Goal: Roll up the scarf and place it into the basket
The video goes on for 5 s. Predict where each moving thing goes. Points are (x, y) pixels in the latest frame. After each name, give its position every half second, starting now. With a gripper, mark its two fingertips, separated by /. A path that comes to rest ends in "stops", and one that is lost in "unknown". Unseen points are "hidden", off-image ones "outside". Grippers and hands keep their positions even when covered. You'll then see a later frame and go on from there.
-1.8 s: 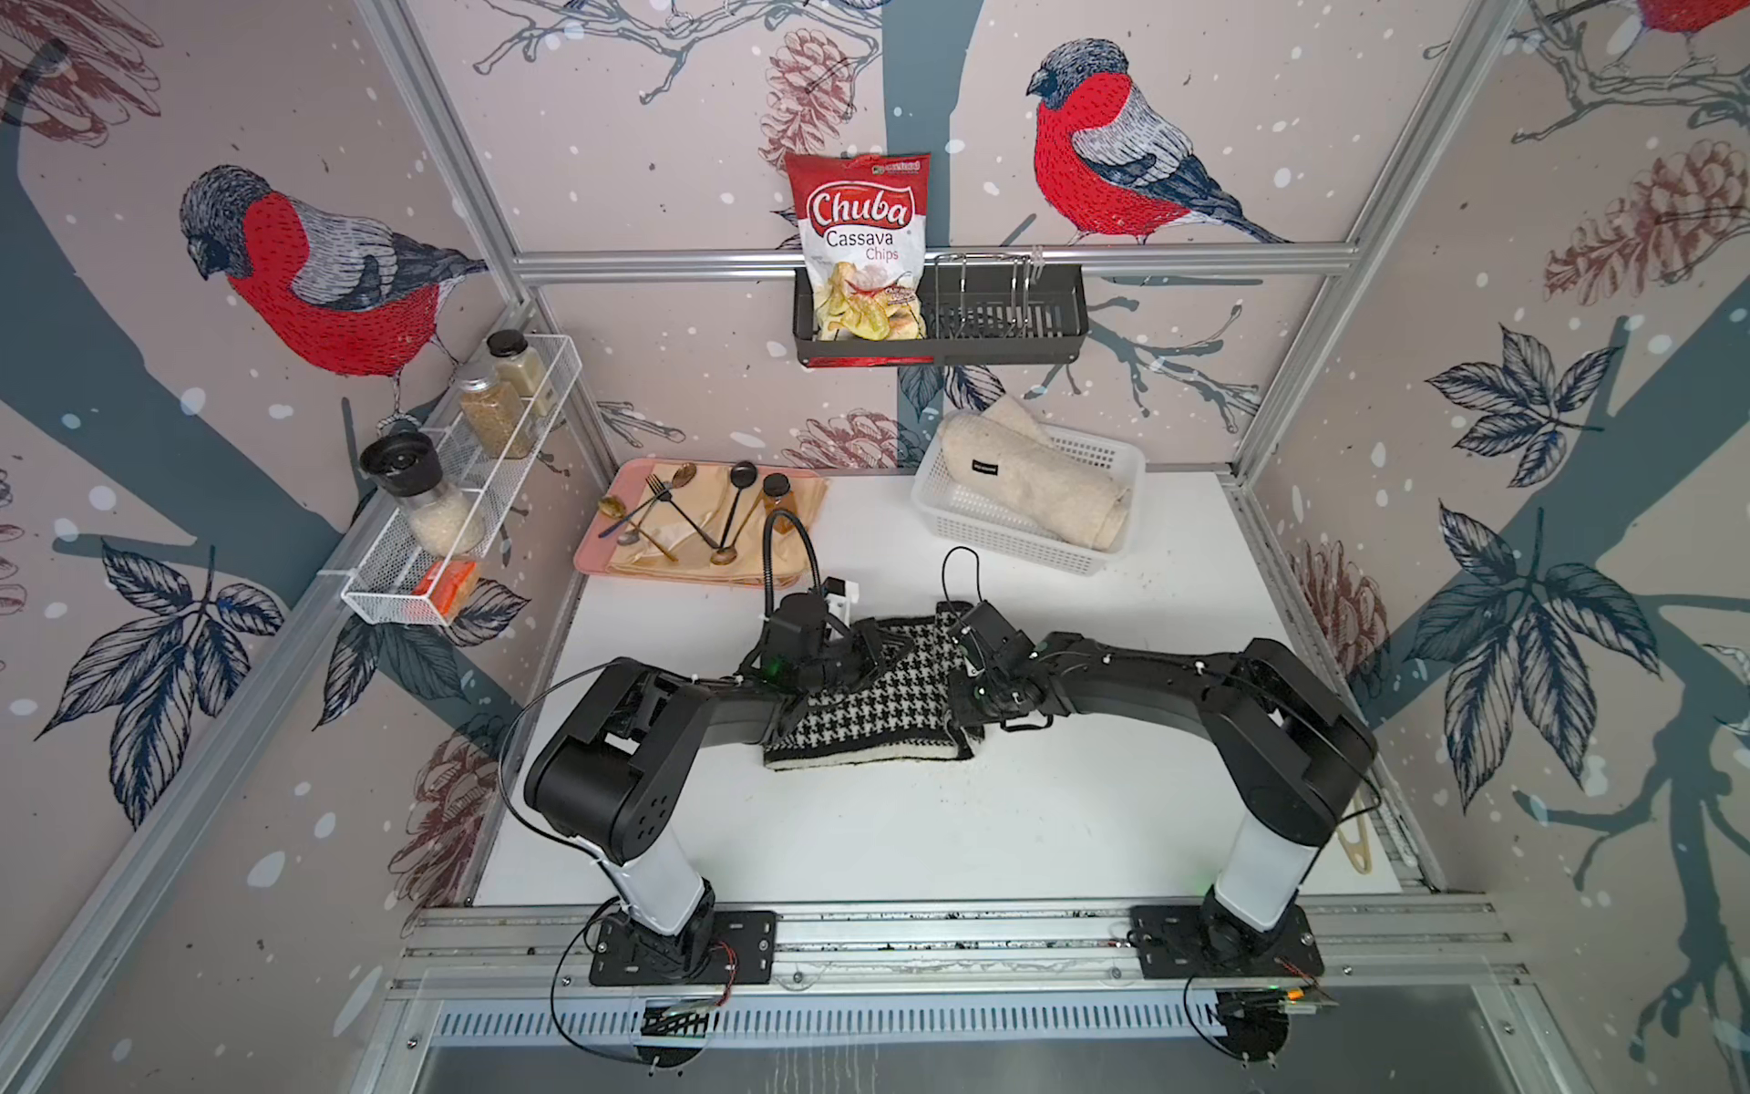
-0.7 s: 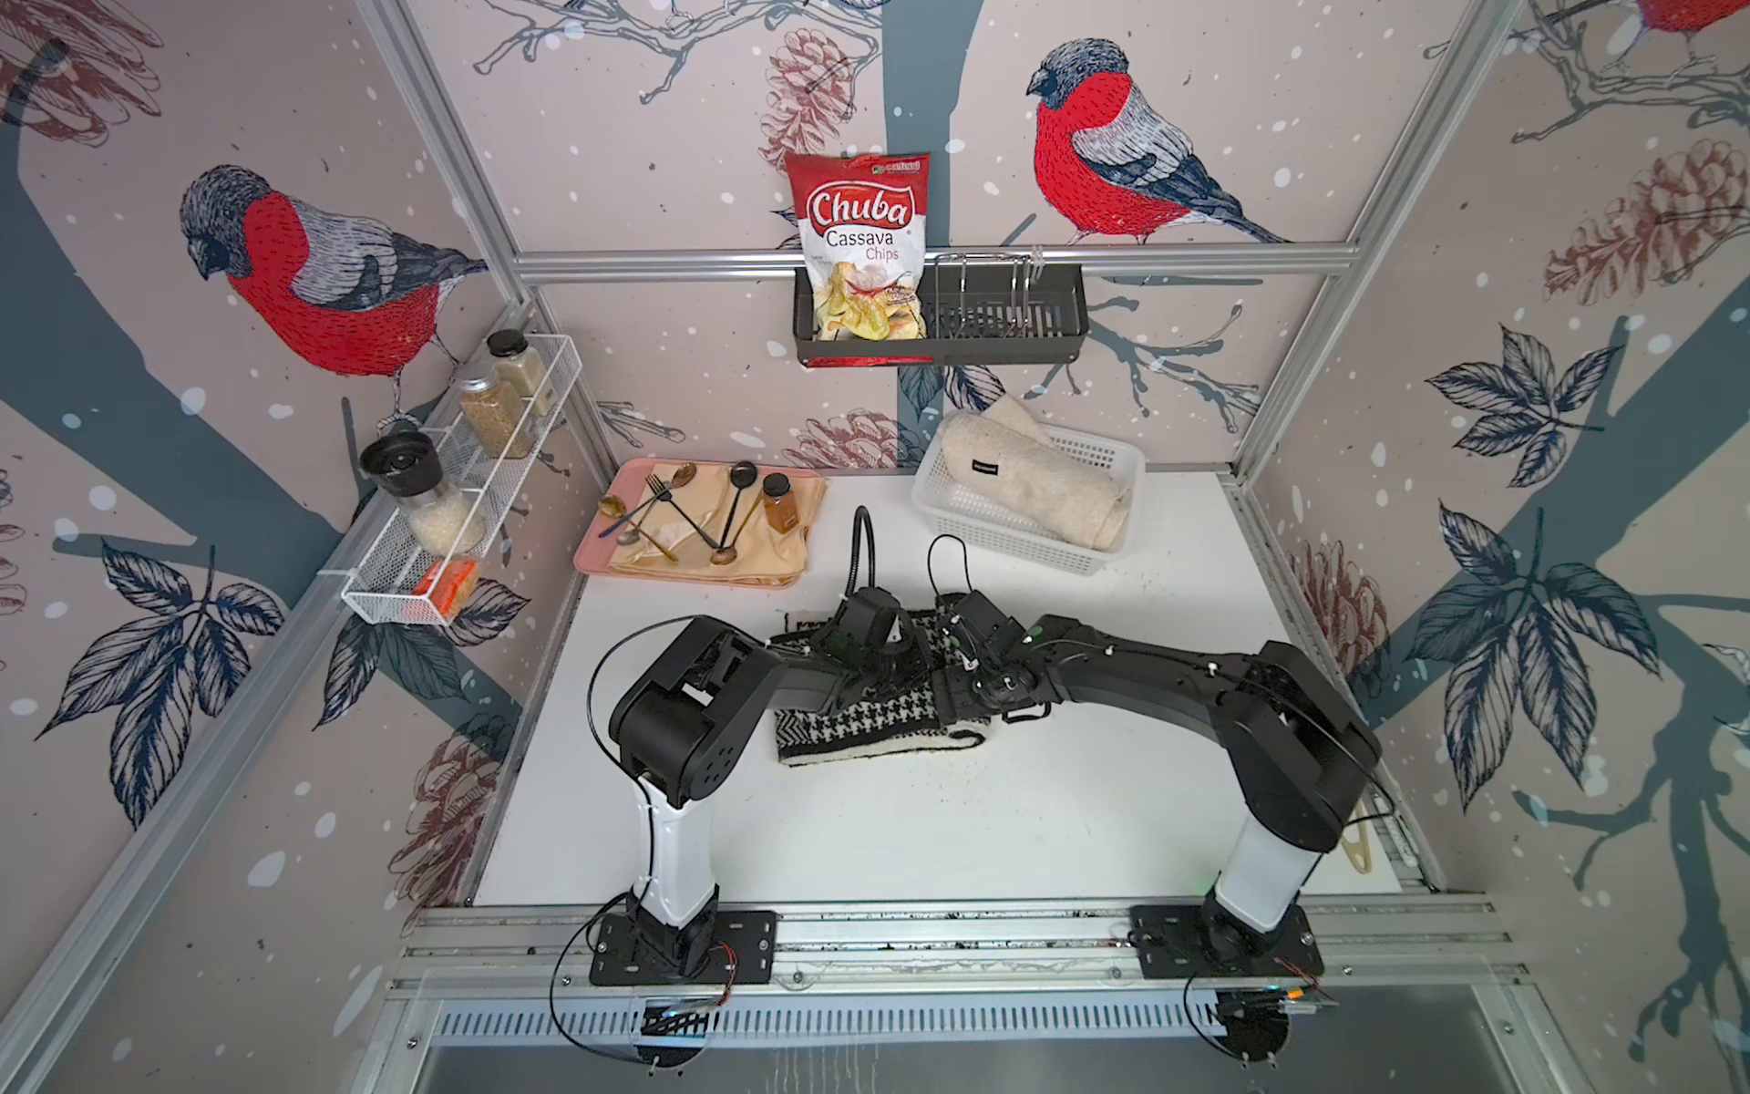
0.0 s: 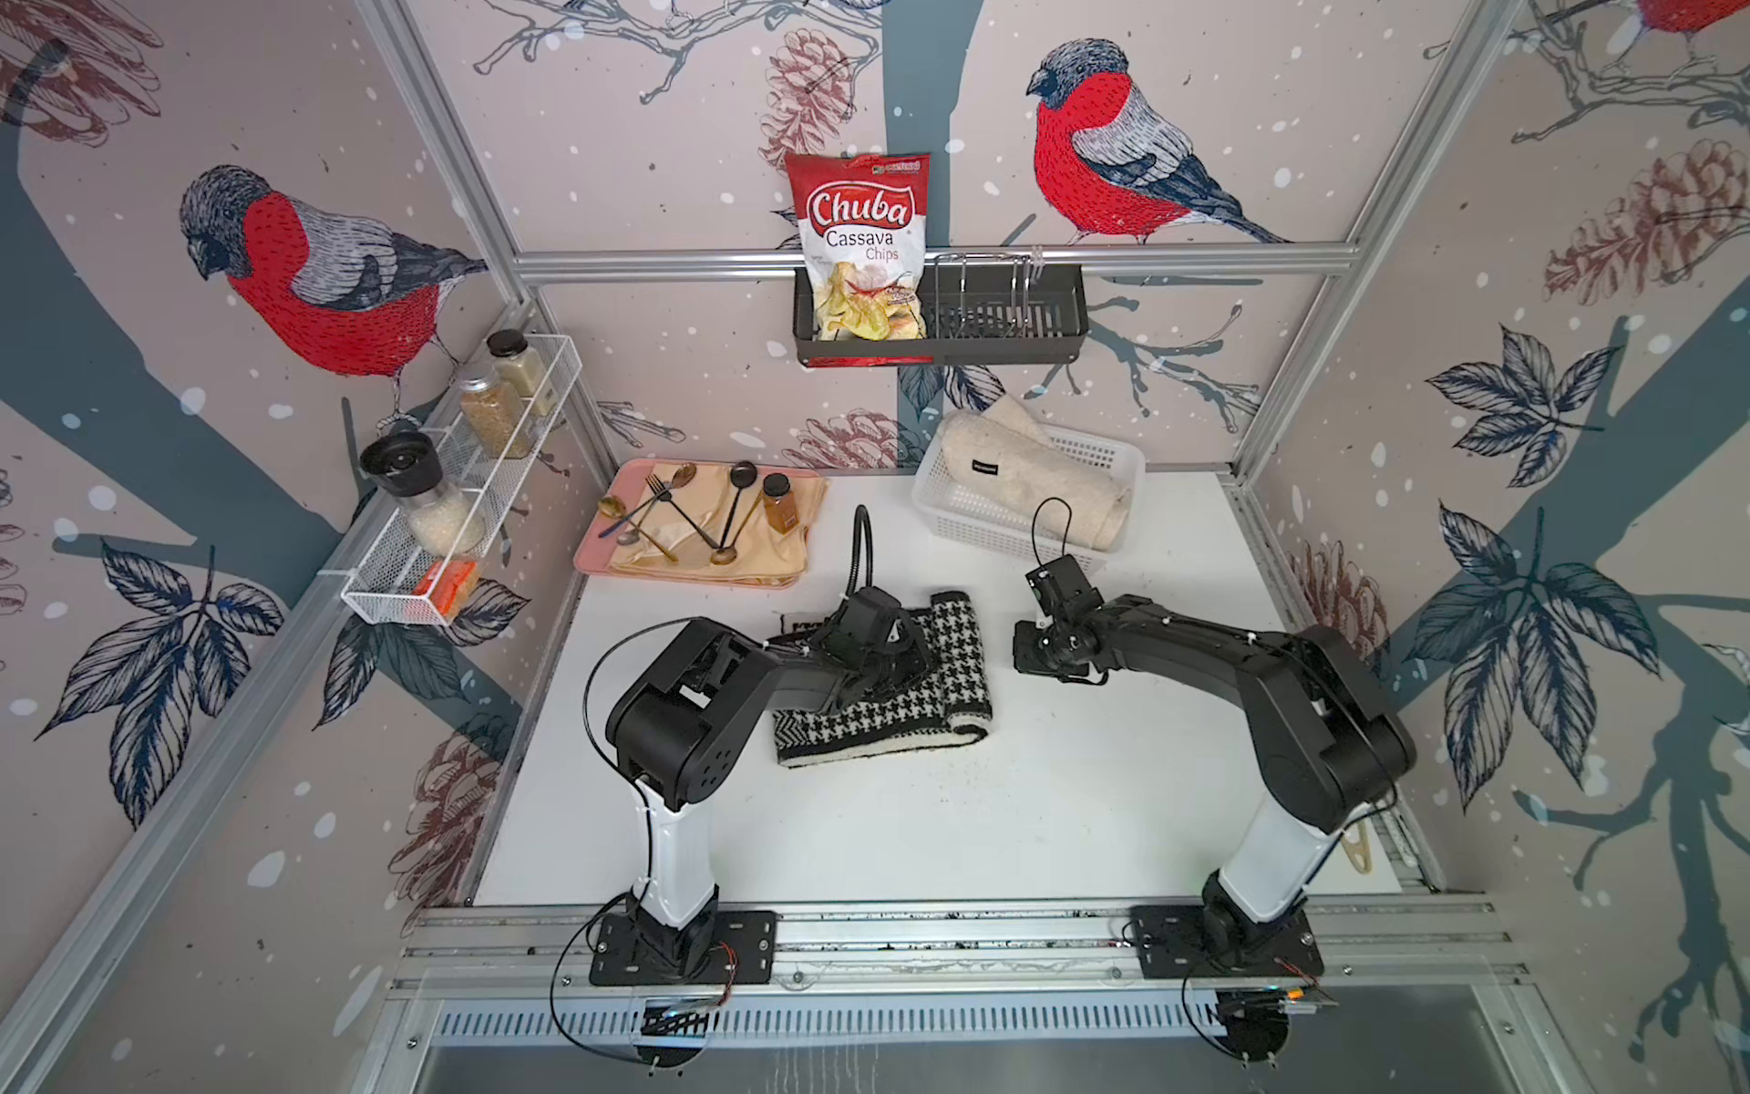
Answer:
black and white houndstooth scarf: (883, 681) (864, 684) (848, 686) (832, 689) (820, 691) (809, 695) (806, 697) (800, 696) (780, 691) (770, 688) (759, 684)
robot's left gripper: (935, 662)/(935, 662) (923, 666)/(923, 666) (910, 668)/(910, 668) (896, 665)/(896, 665) (851, 653)/(855, 651) (865, 645)/(868, 643) (836, 654)/(837, 653) (836, 657)/(837, 656) (829, 654)/(830, 653) (798, 642)/(800, 641) (768, 676)/(770, 675)
robot's right gripper: (1018, 658)/(1028, 660) (942, 653)/(948, 653) (907, 657)/(913, 656) (882, 664)/(887, 664) (879, 665)/(884, 665) (863, 674)/(869, 674) (899, 674)/(905, 674) (877, 682)/(882, 681) (846, 680)/(851, 679) (839, 677)/(845, 676) (822, 671)/(827, 670)

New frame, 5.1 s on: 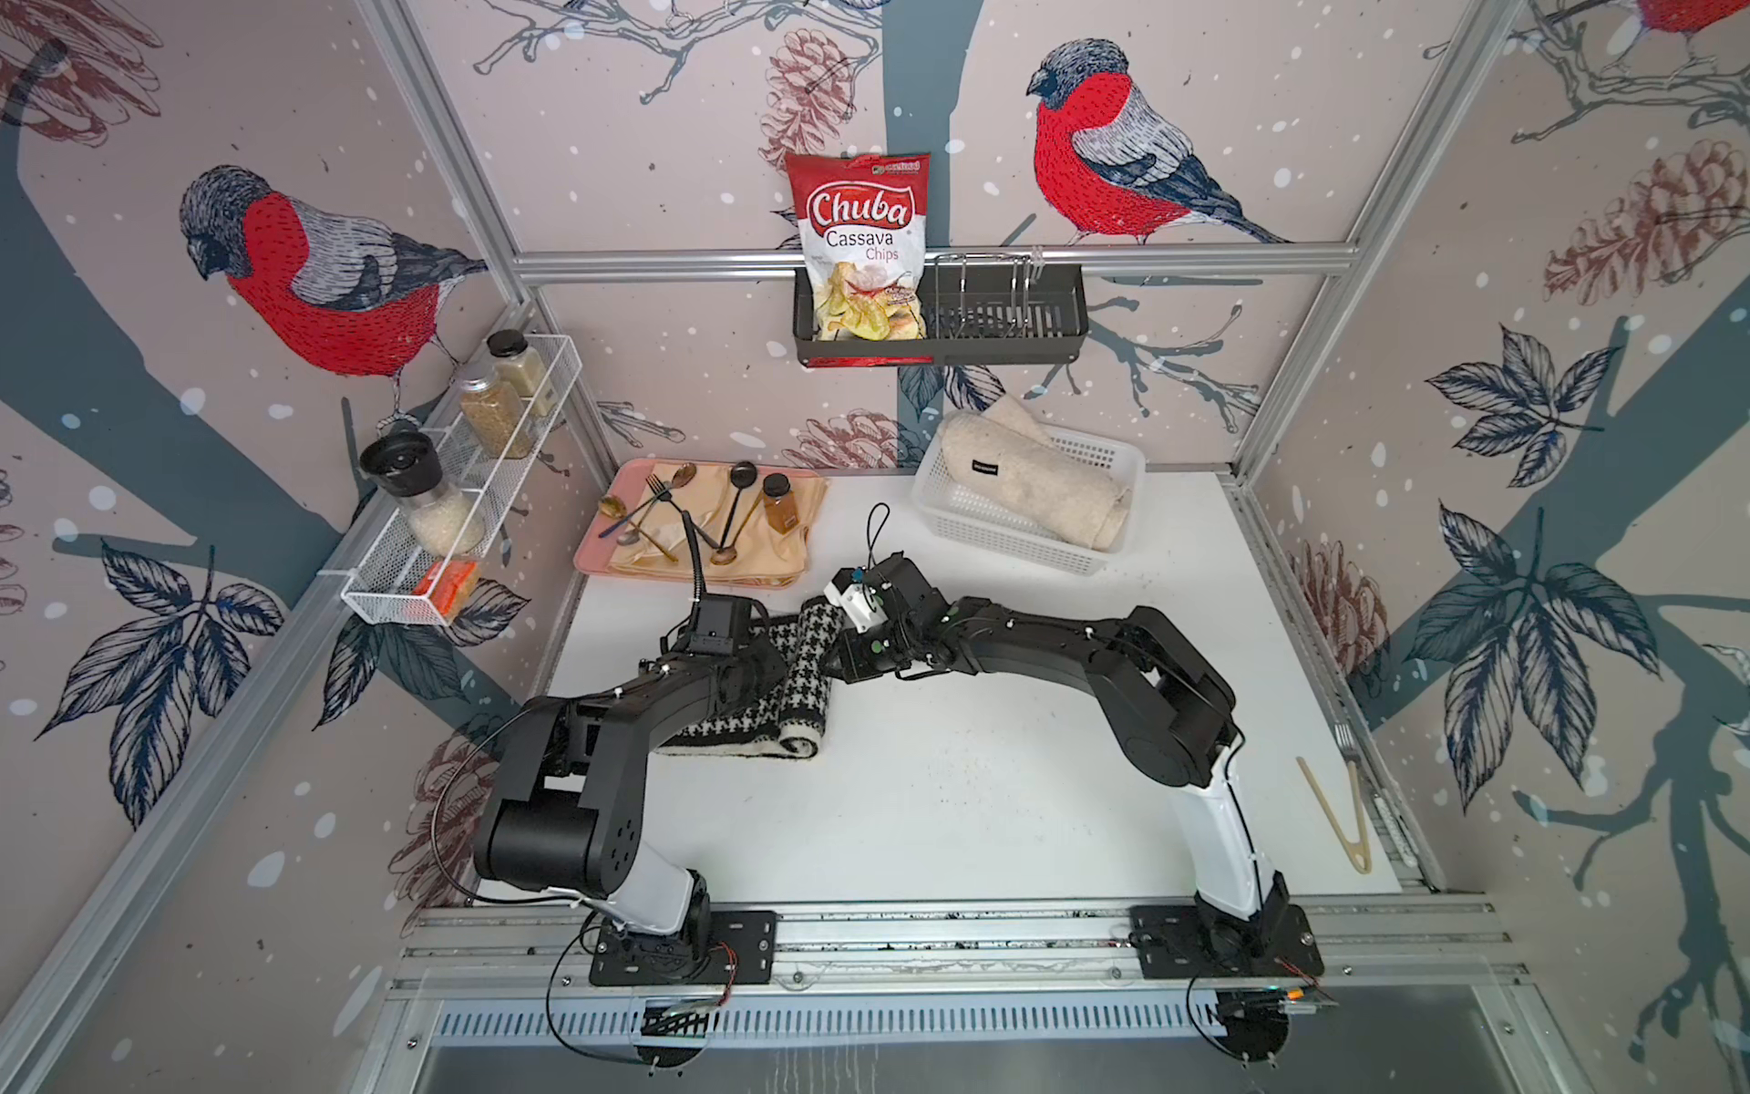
black and white houndstooth scarf: (757, 684) (756, 676) (753, 674) (773, 684) (812, 698) (826, 700) (831, 700) (831, 700) (819, 700) (801, 697) (787, 698)
robot's left gripper: (770, 674)/(771, 673) (782, 668)/(783, 667) (780, 668)/(781, 667) (766, 652)/(767, 651) (868, 641)/(868, 641) (885, 654)/(885, 654) (882, 669)/(882, 669) (864, 678)/(864, 678) (851, 678)/(851, 678) (827, 667)/(827, 667) (765, 693)/(765, 693)
robot's right gripper: (817, 670)/(822, 669) (802, 668)/(808, 667) (798, 671)/(802, 670) (824, 686)/(828, 685) (878, 707)/(882, 705) (902, 709)/(906, 707) (912, 704)/(921, 700) (954, 707)/(965, 705) (885, 695)/(896, 693) (864, 684)/(874, 681) (854, 680)/(864, 677)

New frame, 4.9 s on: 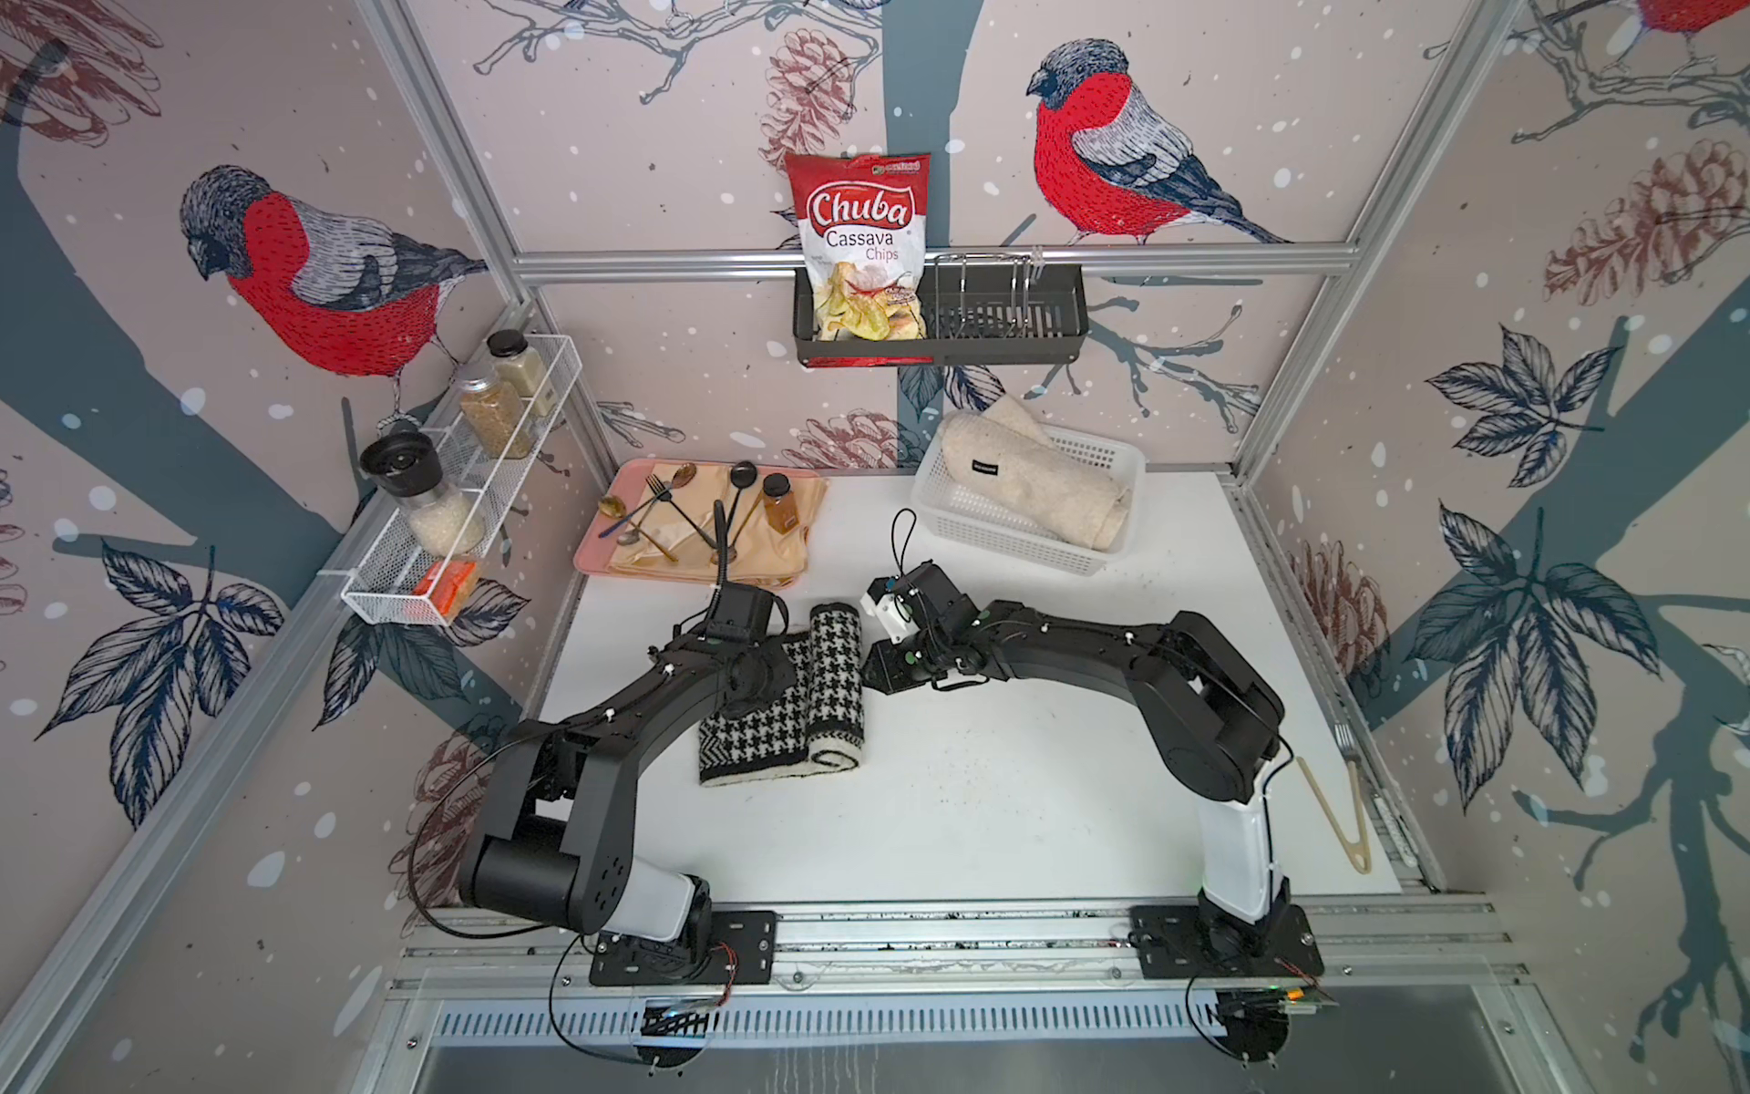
robot's left gripper: (773, 684)/(773, 684) (758, 699)/(758, 699) (788, 681)/(788, 681) (803, 685)/(803, 685) (801, 678)/(801, 678) (827, 655)/(827, 655) (827, 657)/(827, 657) (800, 658)/(800, 658) (783, 659)/(783, 659) stops
robot's right gripper: (858, 680)/(868, 678) (836, 681)/(846, 678) (824, 685)/(834, 682) (821, 684)/(829, 681) (828, 684)/(836, 681) (835, 684)/(843, 681) (836, 684)/(844, 681) (874, 695)/(885, 692) (848, 678)/(878, 674) (812, 697)/(836, 695) (826, 710)/(829, 710)

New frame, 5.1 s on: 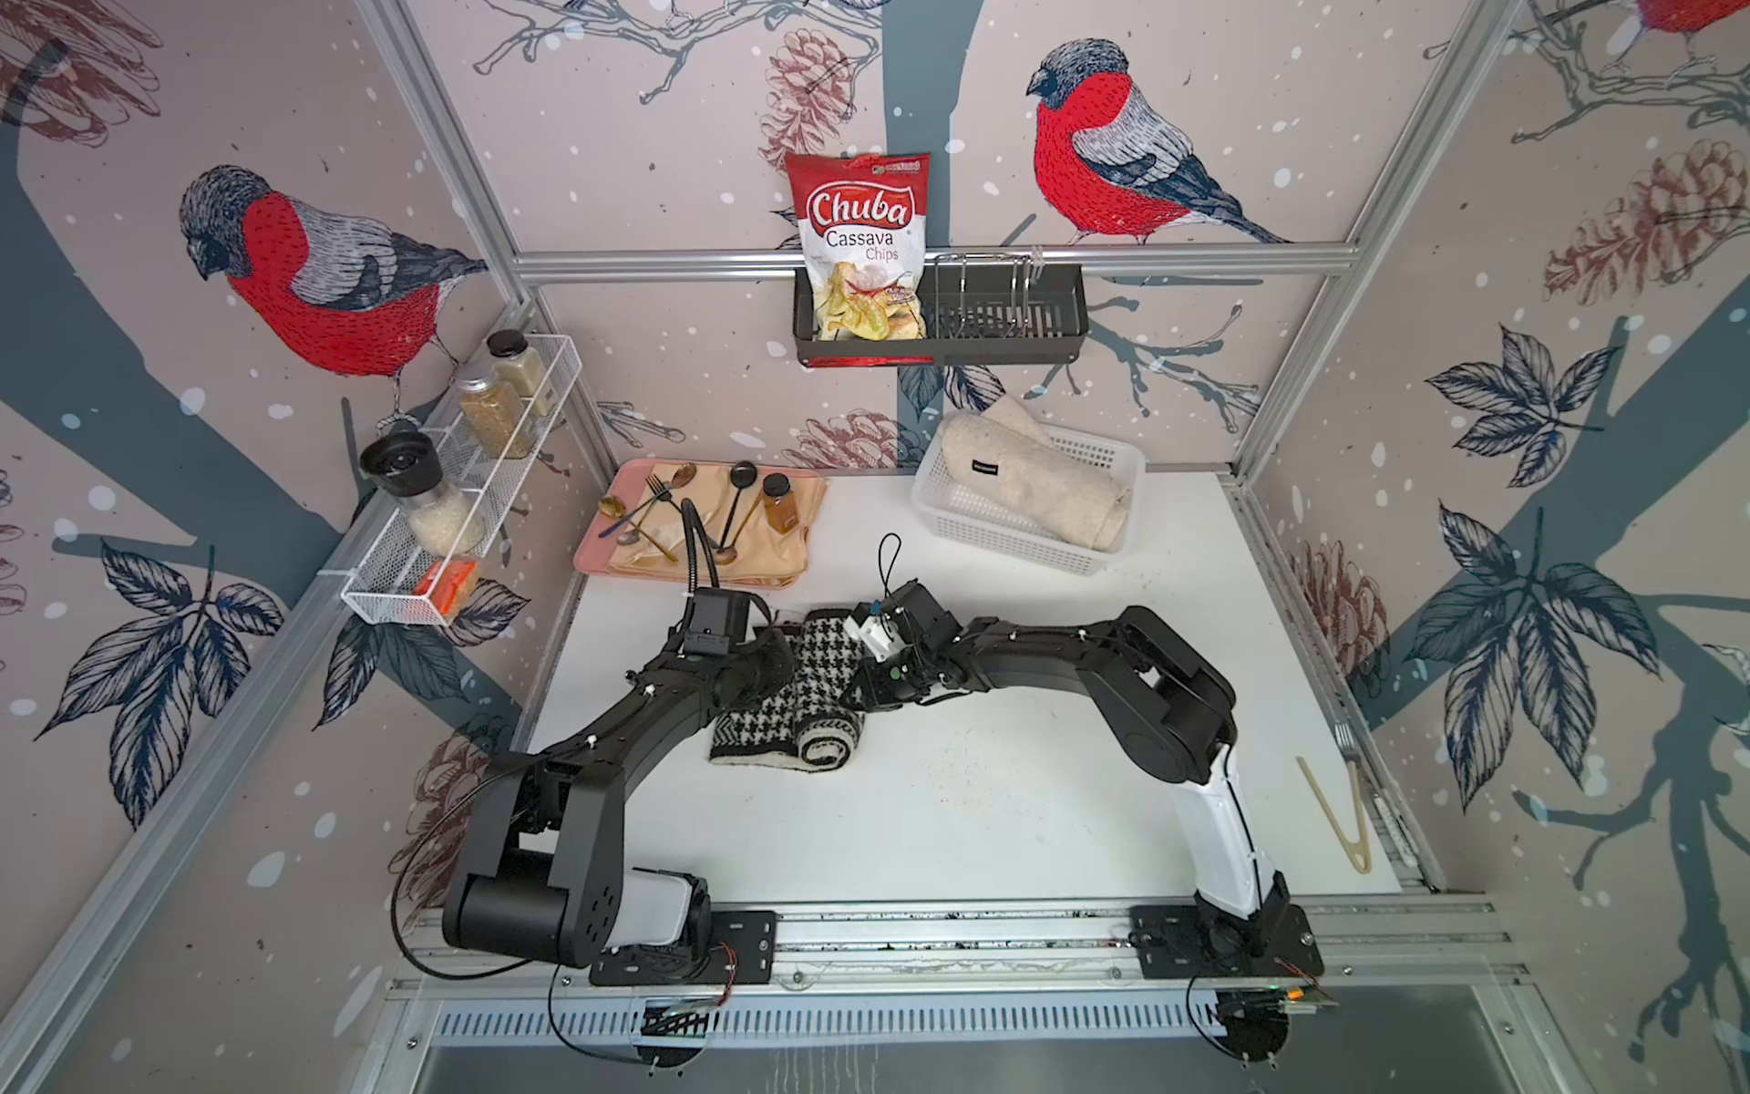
black and white houndstooth scarf: (793, 689) (823, 685) (853, 680) (883, 676) (853, 673) (848, 670) (845, 673) (839, 677) (833, 684) (826, 685) (815, 681)
robot's left gripper: (793, 665)/(793, 665) (817, 678)/(817, 678) (878, 647)/(878, 647) (877, 659)/(877, 659) (809, 666)/(809, 666) (815, 677)/(815, 677) (833, 692)/(833, 692) (837, 690)/(837, 690) (795, 668)/(795, 668) (813, 652)/(813, 652) (785, 680)/(785, 680)
robot's right gripper: (843, 707)/(847, 706) (922, 699)/(932, 696) (949, 680)/(962, 674) (909, 675)/(939, 662) (884, 671)/(912, 661) (864, 668)/(892, 660) (842, 668)/(867, 661) (823, 678)/(846, 673) (815, 686)/(835, 681) (816, 689)/(839, 683) (846, 681)/(886, 677)

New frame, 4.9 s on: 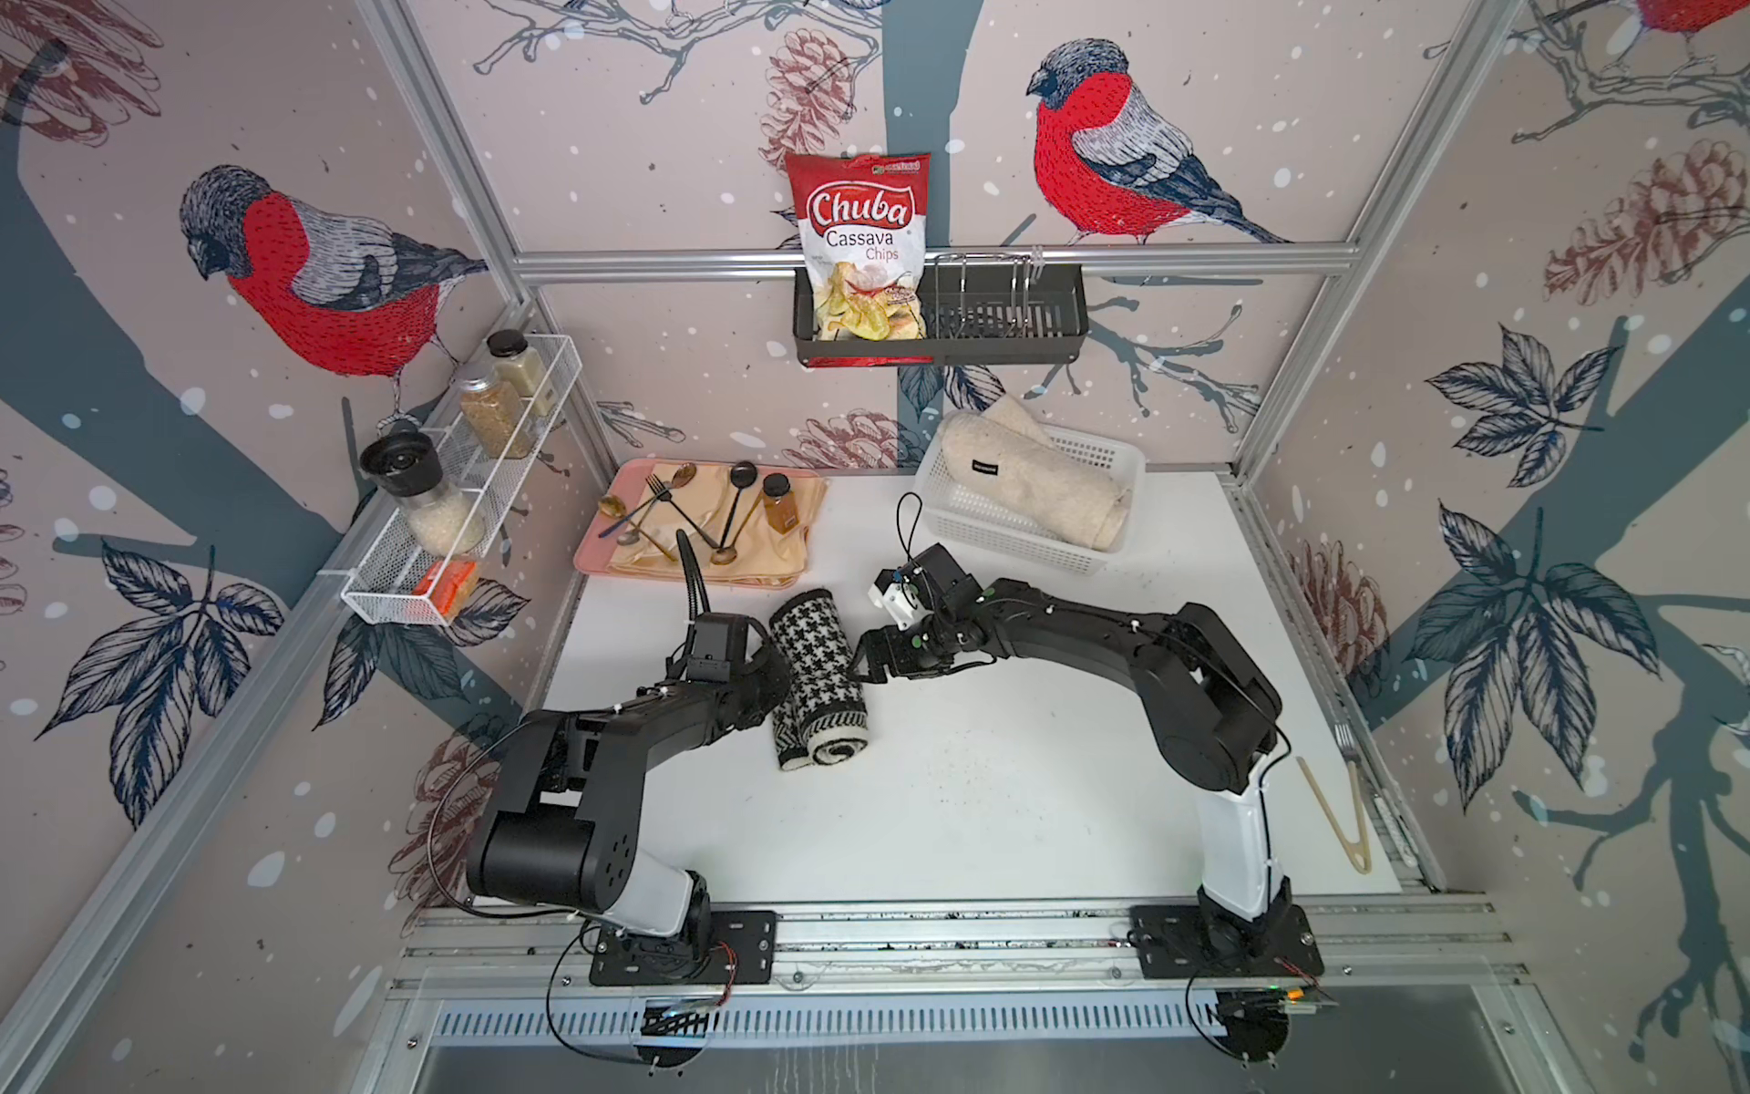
black and white houndstooth scarf: (818, 681) (804, 683) (813, 670) (863, 597) (927, 508) (979, 463) (1014, 484) (1028, 494) (1021, 501) stops
robot's left gripper: (786, 680)/(786, 680) (787, 677)/(787, 677) (787, 676)/(787, 676) (781, 663)/(781, 663) (778, 668)/(778, 668) (775, 670)/(775, 670) (772, 676)/(772, 676) (770, 675)/(770, 675) (767, 672)/(767, 672) (723, 649)/(757, 620) (626, 662)/(685, 618)
robot's right gripper: (847, 676)/(888, 672) (816, 696)/(853, 692) (814, 694)/(817, 695) (874, 597)/(879, 597) (950, 490)/(954, 492) (978, 462)/(981, 466) (1006, 494)/(1008, 501) (1011, 466)/(1017, 508) (1019, 441)/(1022, 499) (1053, 472)/(1065, 527) (1040, 544)/(1080, 574)

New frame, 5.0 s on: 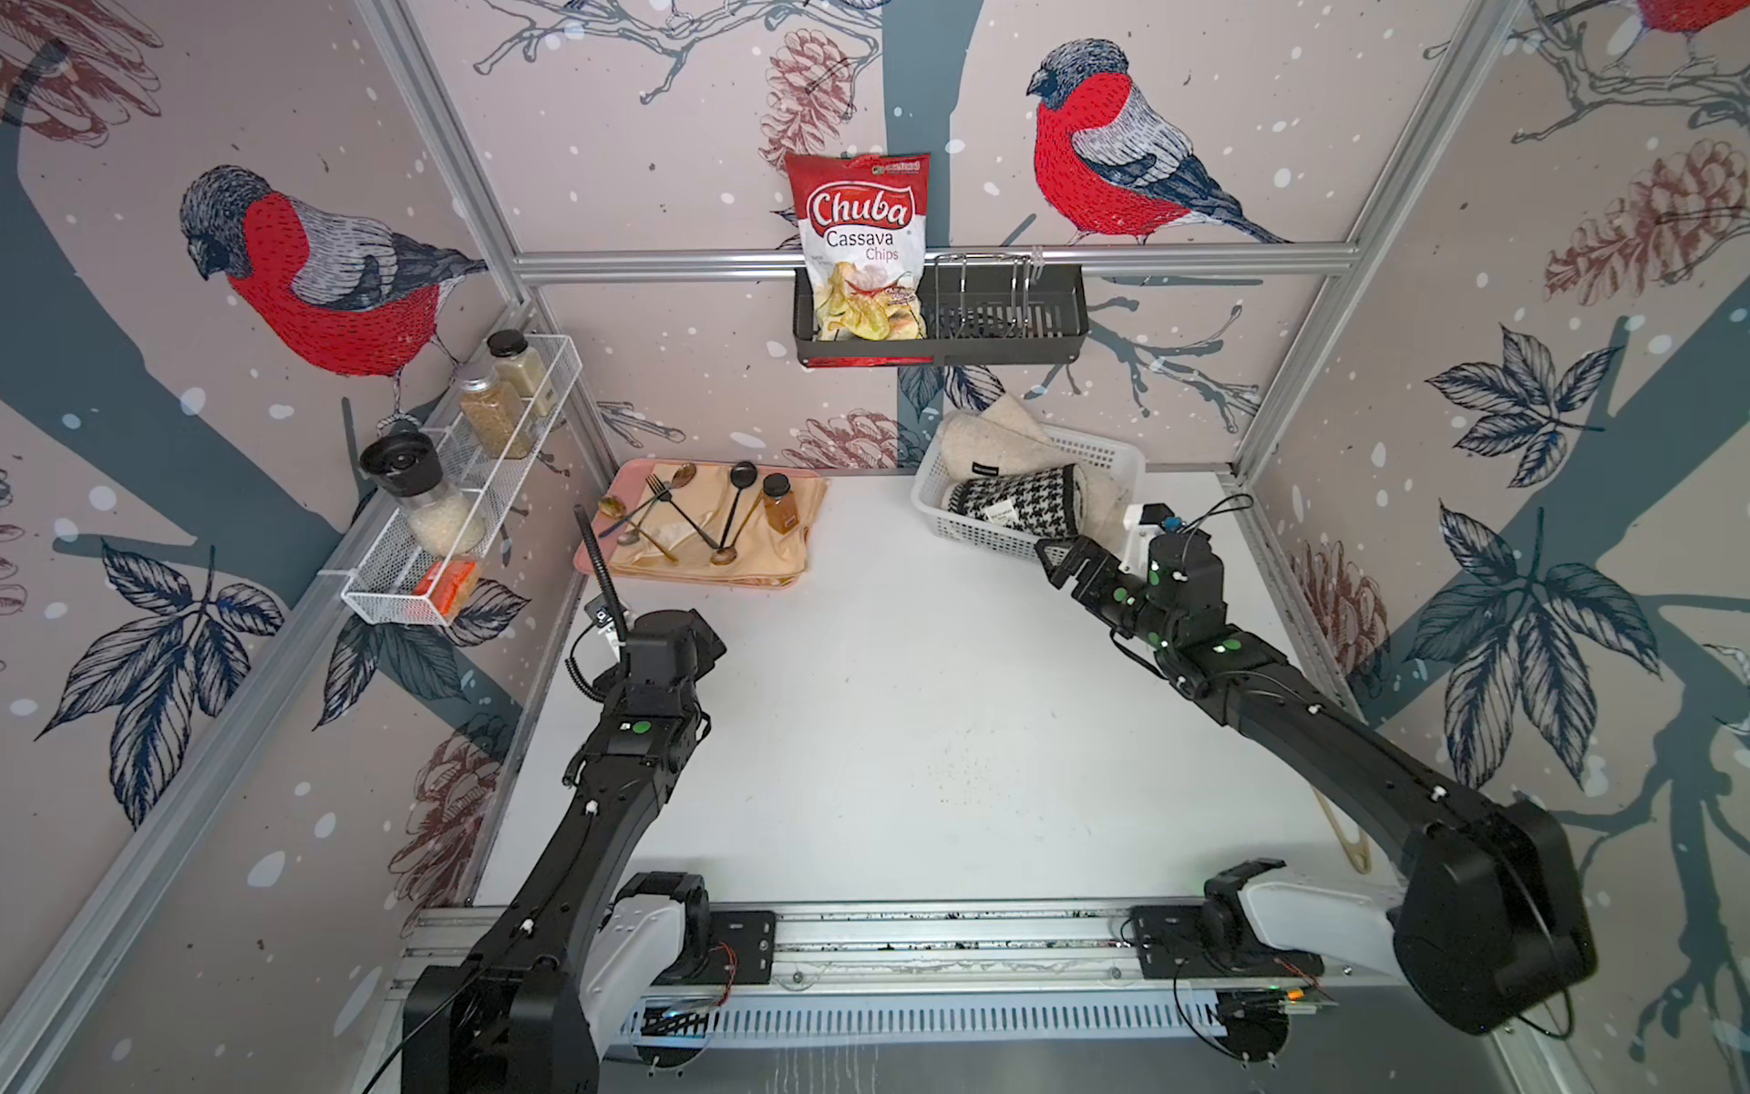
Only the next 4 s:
black and white houndstooth scarf: (1017, 503) (1023, 508) (1047, 505) (1064, 509) stops
robot's left gripper: (626, 662)/(685, 618) (617, 676)/(674, 629) (622, 675)/(679, 629) (624, 672)/(681, 627) (620, 676)/(680, 634) (636, 659)/(700, 635) (656, 631)/(721, 615) stops
robot's right gripper: (1040, 544)/(1080, 574) (987, 469)/(1025, 493) (1025, 483)/(1067, 509) (1045, 494)/(1089, 521) (1100, 461)/(1144, 492) (1179, 574)/(1242, 606) (1171, 607)/(1238, 631) stops

